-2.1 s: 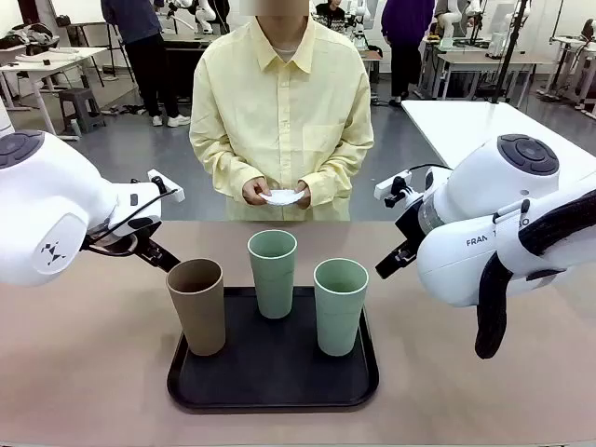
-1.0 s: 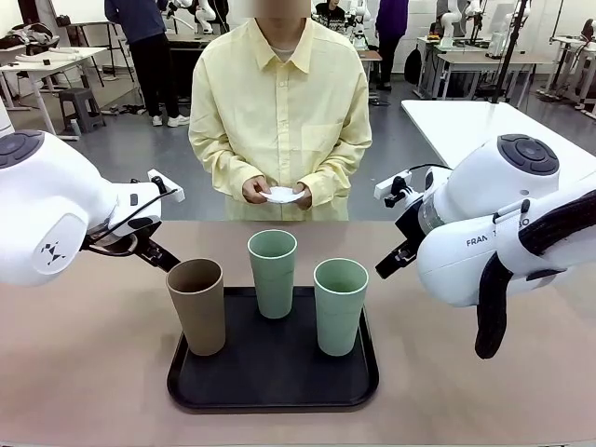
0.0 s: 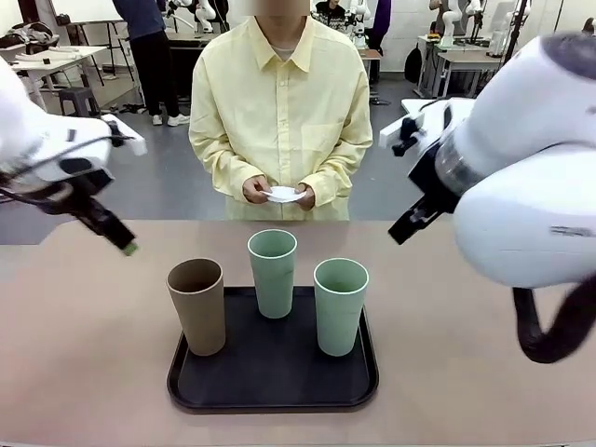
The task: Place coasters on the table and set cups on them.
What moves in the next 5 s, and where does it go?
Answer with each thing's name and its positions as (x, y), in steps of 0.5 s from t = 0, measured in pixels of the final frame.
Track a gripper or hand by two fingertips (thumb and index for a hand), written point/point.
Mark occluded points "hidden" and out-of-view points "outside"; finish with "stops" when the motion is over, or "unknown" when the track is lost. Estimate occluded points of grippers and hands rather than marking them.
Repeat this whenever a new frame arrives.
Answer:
white paper coaster: (283, 194) (281, 196) (280, 195) (281, 194) (281, 194) (281, 196) (225, 221) (168, 246) (112, 271) stops
white paper coaster: (283, 195) (281, 197) (281, 196) (282, 195) (282, 195) (283, 197) (285, 194) (287, 192) (289, 190) (265, 192) (257, 193)
white paper coaster: (283, 196) (281, 197) (281, 197) (282, 196) (282, 196) (283, 197) (285, 195) (287, 193) (290, 191) (266, 193) (258, 194)
hand on the left: (271, 192)/(269, 199) (268, 193)/(266, 200) (267, 192)/(265, 199) (268, 192)/(266, 199) (269, 192)/(267, 200) (268, 195)/(266, 201) (221, 211)/(214, 213) (173, 227)/(162, 225) (126, 243)/(110, 237) (255, 192)/(256, 199) (245, 194)/(247, 200)
hand on the right: (296, 191)/(296, 199) (292, 192)/(296, 200) (292, 191)/(293, 199) (293, 191)/(294, 199) (294, 191)/(294, 199) (293, 191)/(292, 200) (296, 190)/(294, 198) (298, 188)/(295, 196) (301, 187)/(297, 195) (277, 189)/(274, 197) (267, 189)/(264, 197)
robot's left gripper: (127, 252)/(93, 227) (81, 260)/(47, 233) (72, 217)/(56, 222) (43, 189)/(53, 227) (20, 202)/(19, 242) stops
robot's right gripper: (438, 208)/(400, 236) (485, 205)/(440, 236) (517, 192)/(485, 185) (531, 223)/(532, 176) (570, 242)/(566, 191) (566, 248)/(560, 197) stops

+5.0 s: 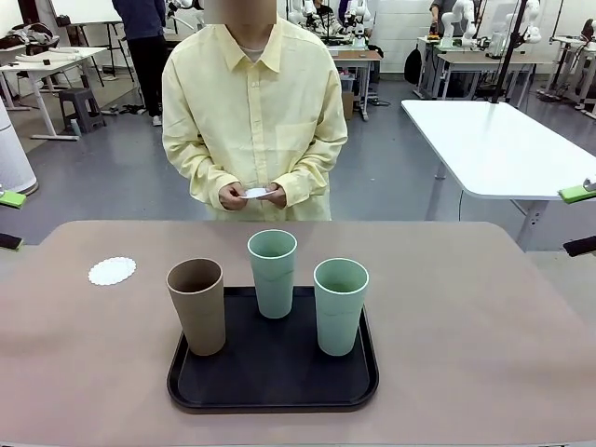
white paper coaster: (257, 193) (267, 195) (281, 196) stops
white paper coaster: (258, 194) (267, 196) (281, 197) stops
hand on the left: (245, 194)/(247, 200) (257, 193)/(256, 201) (271, 195)/(270, 202) stops
hand on the right: (267, 189)/(264, 197) (278, 191)/(277, 199) (296, 192)/(294, 200) (298, 191)/(296, 199) stops
robot's left gripper: (24, 205)/(22, 244) (81, 225)/(80, 228) (92, 263)/(96, 241) (91, 263)/(95, 241) (103, 264)/(123, 237) (100, 288)/(133, 249) (129, 289)/(152, 256) (129, 289)/(153, 256) (129, 303)/(154, 268) (137, 324)/(162, 285) (162, 319)/(182, 284)

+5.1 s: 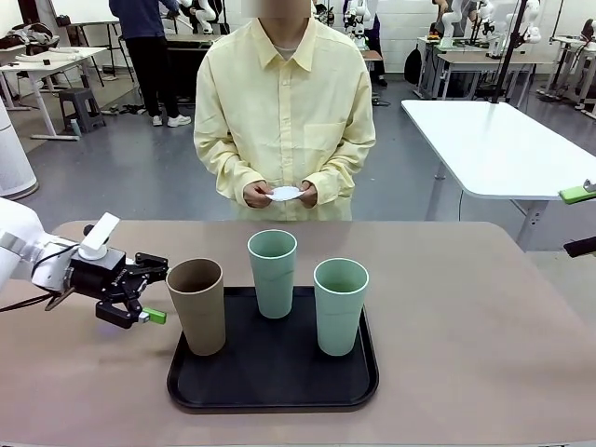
brown cup: (197, 306) (197, 306) (197, 306) (199, 306) (197, 298) (184, 250) (175, 217) (148, 204) (93, 176) (63, 165) (54, 167)
robot's left gripper: (166, 319)/(186, 284) (180, 326)/(201, 291) (187, 333)/(210, 297) (212, 320)/(213, 320) (197, 330)/(216, 299) (181, 263)/(202, 233) (177, 247)/(197, 218) (159, 230)/(178, 203) (86, 196)/(104, 172) (64, 186)/(77, 164) (56, 182)/(68, 161)

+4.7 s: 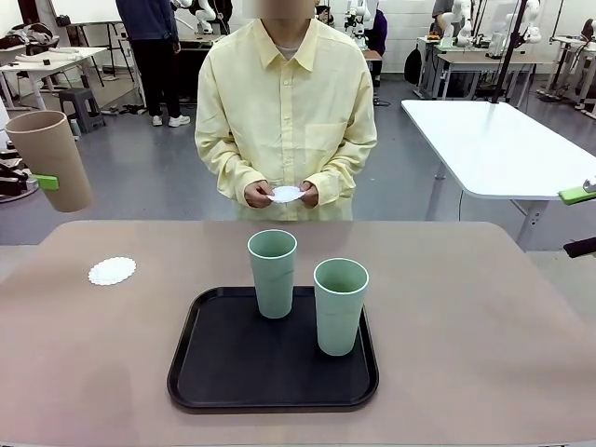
brown cup: (50, 160) (56, 171) (62, 182) (70, 199) (81, 221) (89, 229) (94, 234) (95, 236) stops
robot's left gripper: (58, 183)/(70, 162) (57, 183)/(68, 162) (59, 187)/(71, 166) (76, 222)/(89, 202) (84, 242)/(97, 222) (93, 249)/(106, 229) (97, 253)/(109, 233) (99, 255)/(110, 236) (96, 259)/(110, 237) (94, 260)/(108, 238) (79, 275)/(96, 251)

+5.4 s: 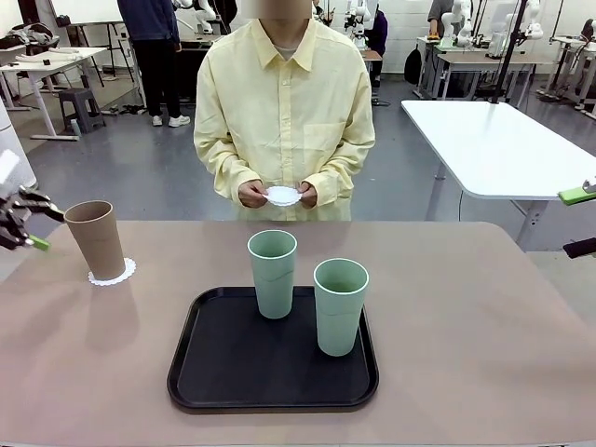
robot's left gripper: (51, 249)/(68, 222) (27, 208)/(34, 175) (32, 218)/(30, 185) (29, 233)/(35, 203) (25, 231)/(30, 200) (25, 237)/(22, 208) (7, 274)/outside (15, 258)/outside outside outside outside

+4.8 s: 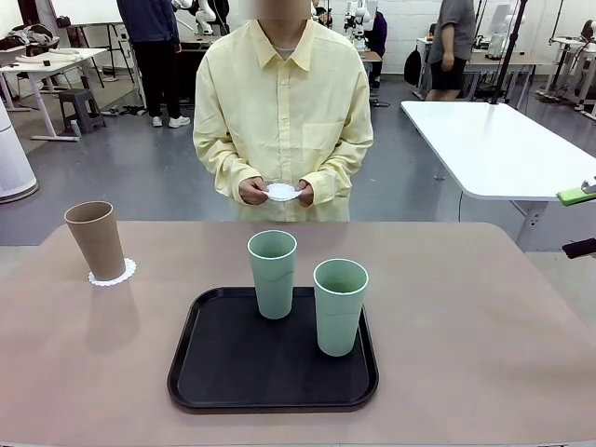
white paper coaster: (281, 192) (281, 190) (283, 188) (281, 216) (279, 245) (278, 250) stops
white paper coaster: (281, 193) (282, 191) (286, 189) (290, 184) (294, 178) (285, 181) (274, 187) (263, 192) (261, 193) (273, 191) (286, 188)
hand on the left: (267, 190)/(267, 197) (267, 188)/(267, 195) (271, 188)/(268, 194) (266, 211)/(260, 216) (261, 233)/(251, 238) (259, 224)/(252, 229) (257, 208)/(254, 213) (256, 192)/(257, 197) (254, 193)/(255, 198) (266, 191)/(266, 197) (278, 188)/(278, 194)
hand on the right: (296, 188)/(297, 197) (296, 186)/(296, 195) (298, 183)/(298, 193) (302, 180)/(300, 189) (306, 176)/(301, 184) (296, 180)/(292, 187) (283, 185)/(280, 192) (270, 191)/(267, 197) (268, 192)/(264, 198) (283, 190)/(278, 197) (293, 188)/(289, 196)

